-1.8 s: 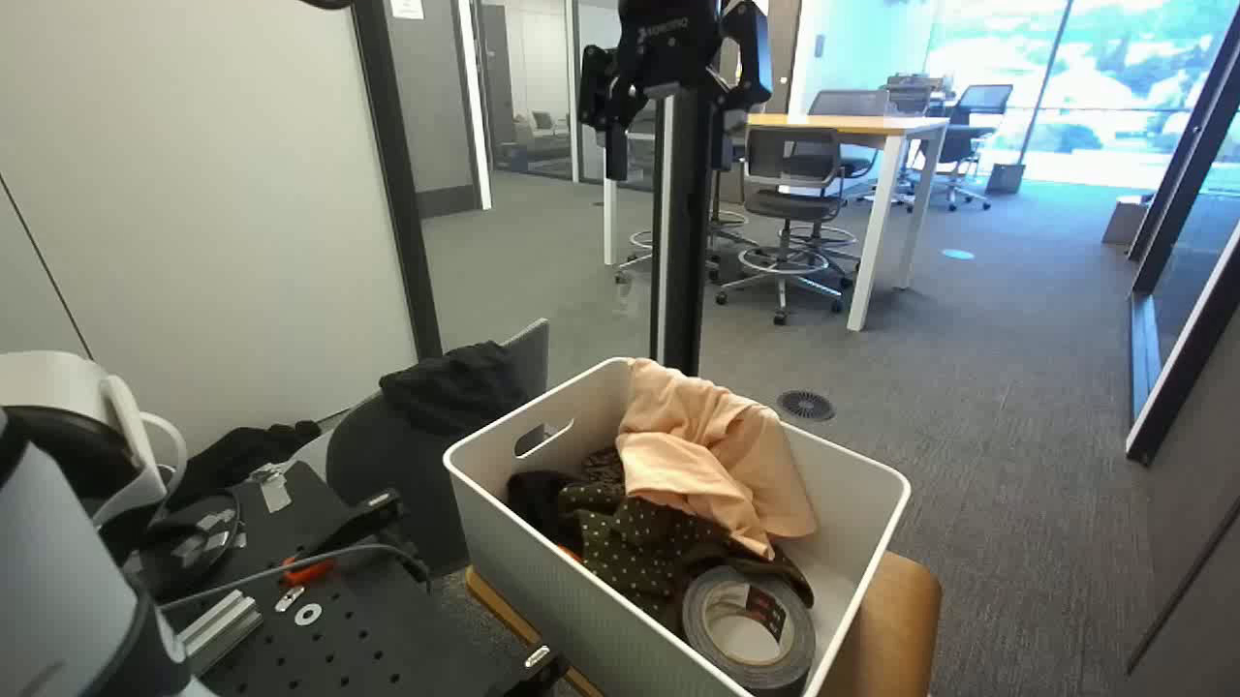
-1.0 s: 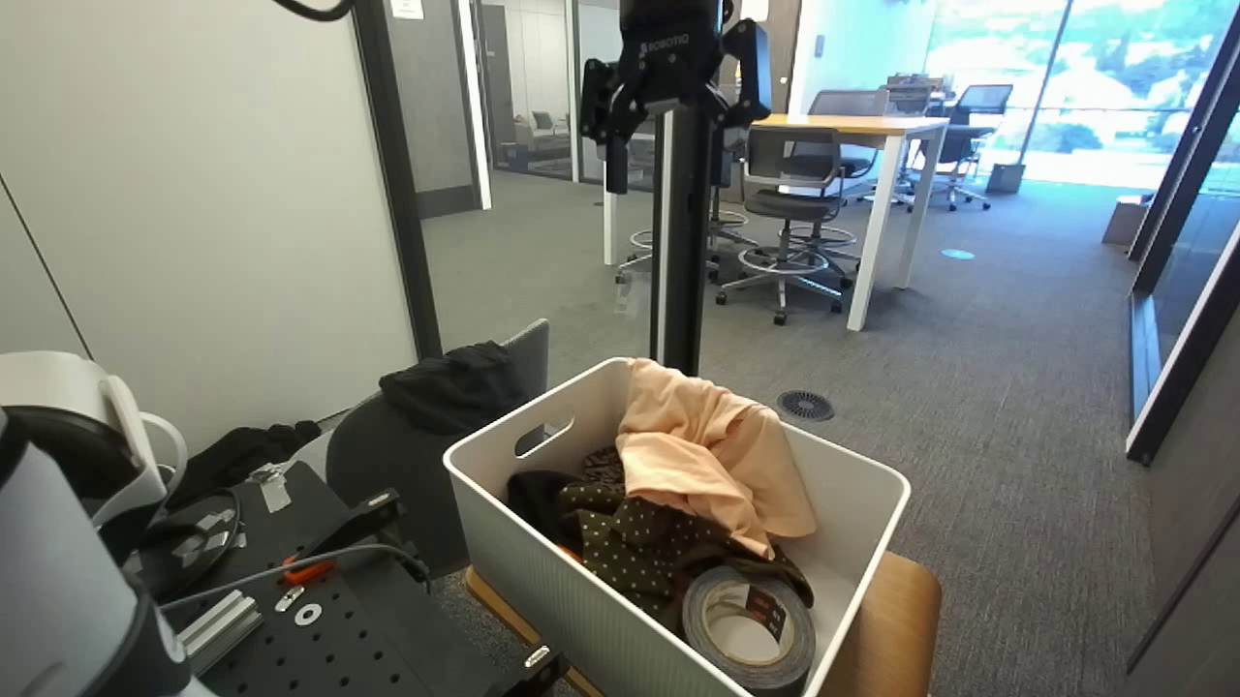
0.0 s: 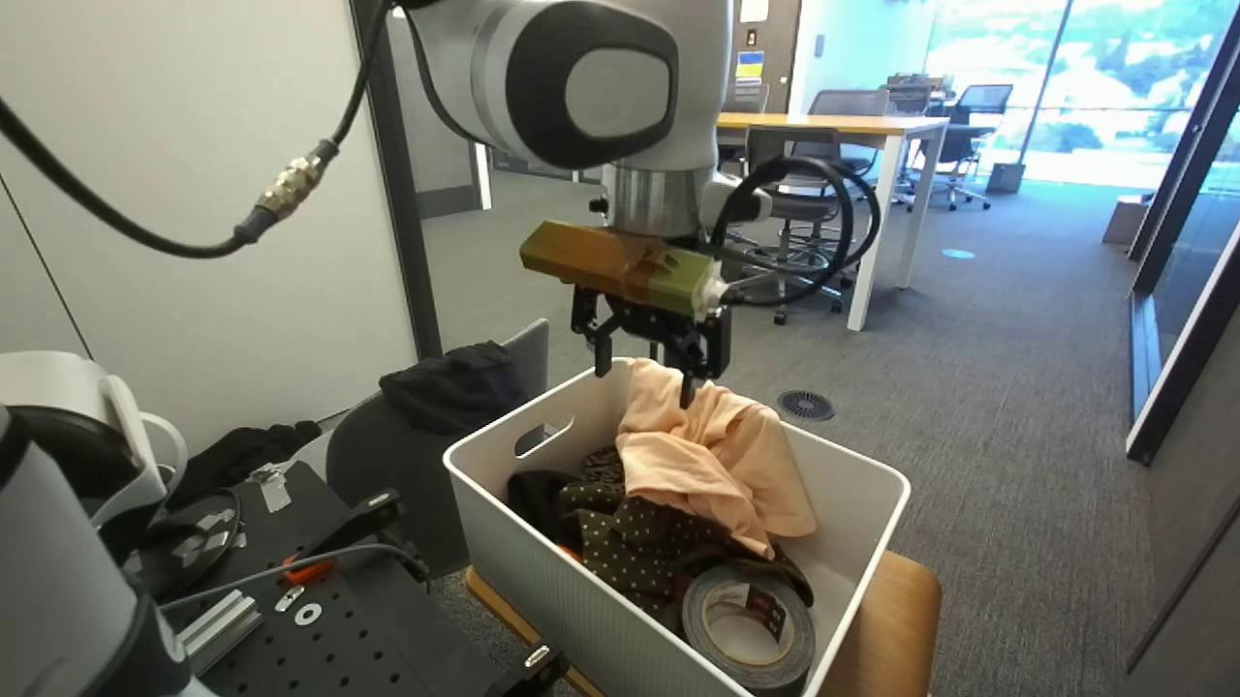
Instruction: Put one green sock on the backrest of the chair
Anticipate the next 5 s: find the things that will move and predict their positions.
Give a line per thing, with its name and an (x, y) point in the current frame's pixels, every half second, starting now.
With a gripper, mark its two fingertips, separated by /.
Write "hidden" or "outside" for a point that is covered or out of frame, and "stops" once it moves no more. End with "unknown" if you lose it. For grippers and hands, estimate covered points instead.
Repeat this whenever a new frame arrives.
green polka-dot sock: (682, 536) (682, 536) (682, 536) (682, 536) (682, 536) (682, 536) (682, 536) (684, 538) (686, 540) (679, 524) (643, 453)
gripper: (685, 401)/(606, 375) (653, 462)/(579, 428) (649, 502)/(577, 470) (662, 532)/(592, 498) (682, 542)/(612, 506) (682, 543)/(613, 507) (680, 542)/(612, 506) (660, 539)/(626, 521) (647, 533)/(637, 528) (624, 491)/(615, 485) (588, 375)/(580, 369)

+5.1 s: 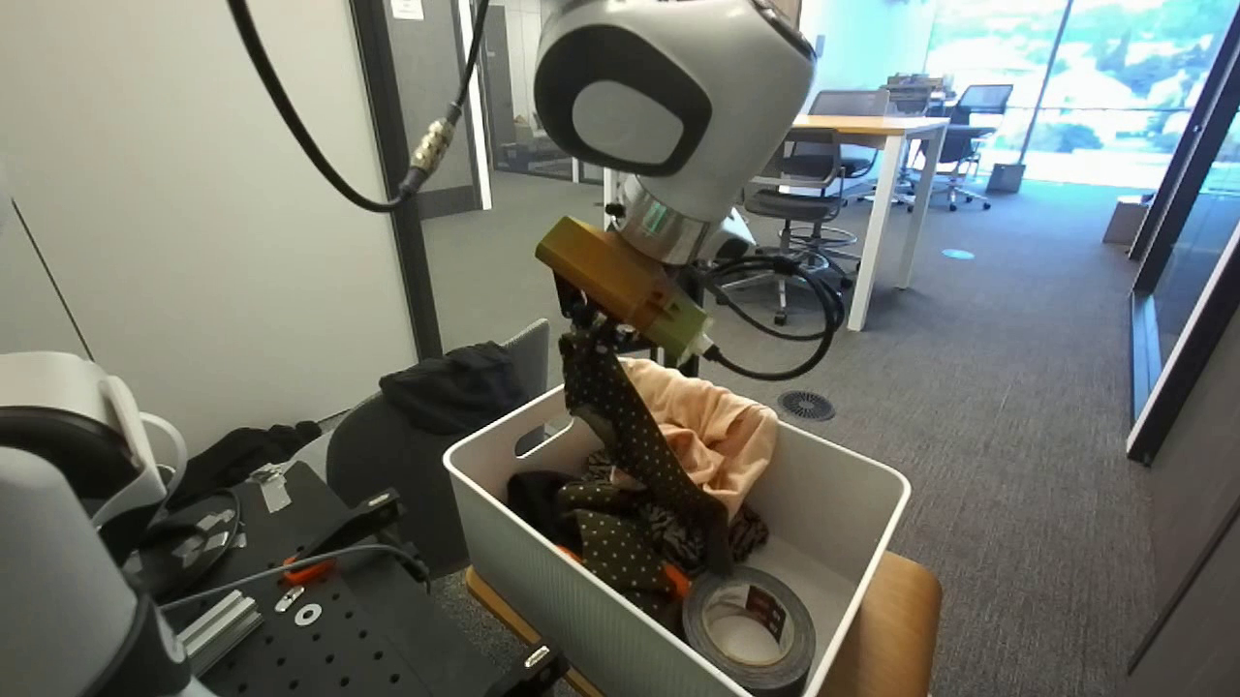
green polka-dot sock: (637, 443) (591, 370) (588, 334) (579, 324) (570, 314) (543, 305) (524, 322) (519, 329) (509, 332) (507, 340) (512, 348)
gripper: (584, 362)/(576, 356) (564, 281)/(555, 275) (560, 238)/(550, 233) (552, 226)/(542, 222) (523, 217)/(514, 213) (510, 218)/(501, 215) (513, 240)/(505, 236) (484, 253)/(477, 249) (439, 261)/(432, 258) (447, 303)/(441, 300) (457, 318)/(450, 315)

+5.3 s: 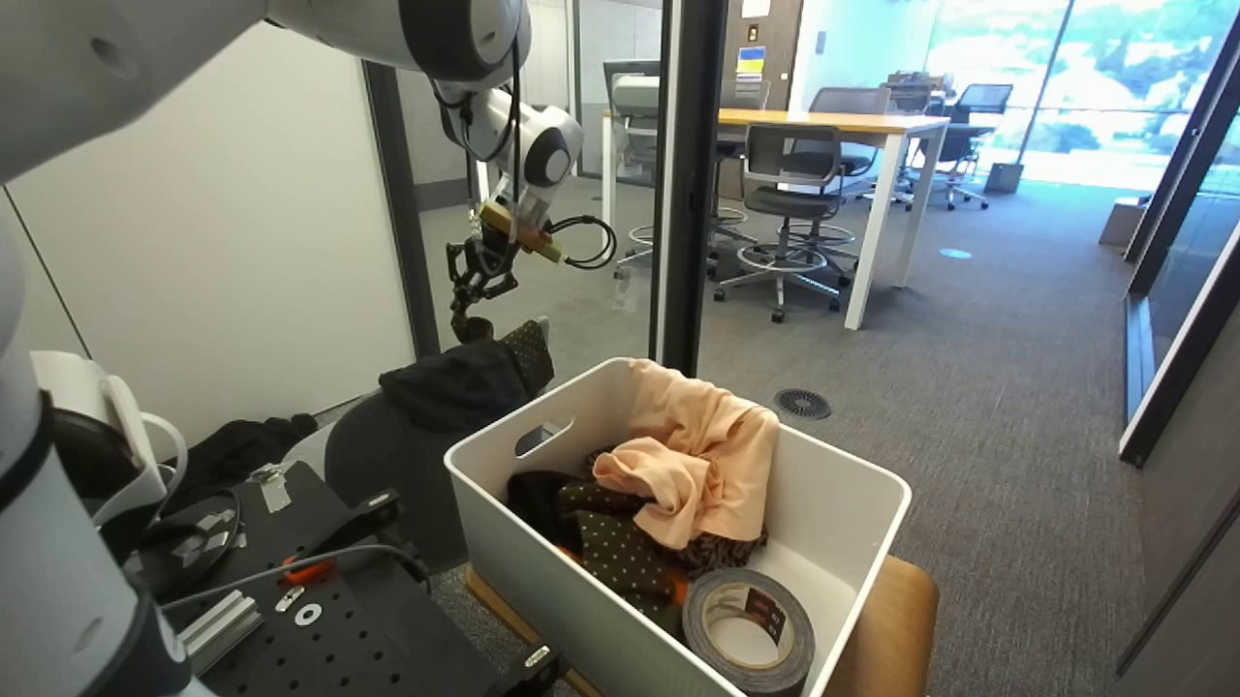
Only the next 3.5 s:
gripper: (461, 314)/(455, 312) (476, 314)/(446, 300) (510, 307)/(460, 289) (539, 269)/(483, 256) (558, 224)/(496, 214) (548, 190)/(484, 184) (493, 151)/(430, 150) (461, 129)/(385, 127)

